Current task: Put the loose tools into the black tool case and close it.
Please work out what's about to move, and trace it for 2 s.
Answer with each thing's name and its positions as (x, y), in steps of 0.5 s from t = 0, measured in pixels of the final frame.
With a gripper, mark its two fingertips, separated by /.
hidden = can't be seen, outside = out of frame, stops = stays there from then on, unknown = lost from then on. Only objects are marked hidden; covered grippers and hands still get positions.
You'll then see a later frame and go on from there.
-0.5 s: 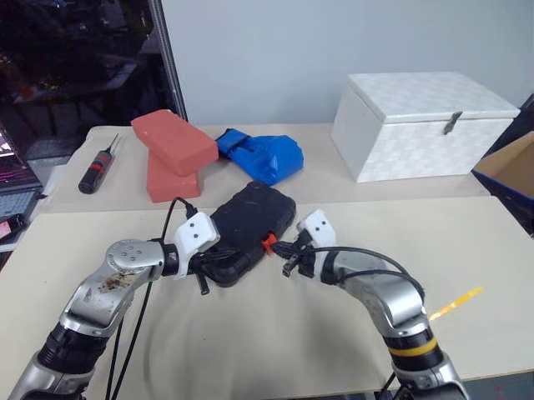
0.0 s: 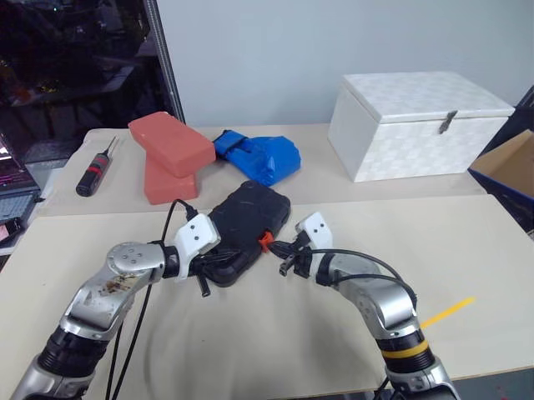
right gripper: (267, 247)/(269, 243) (263, 240)/(265, 237) stops

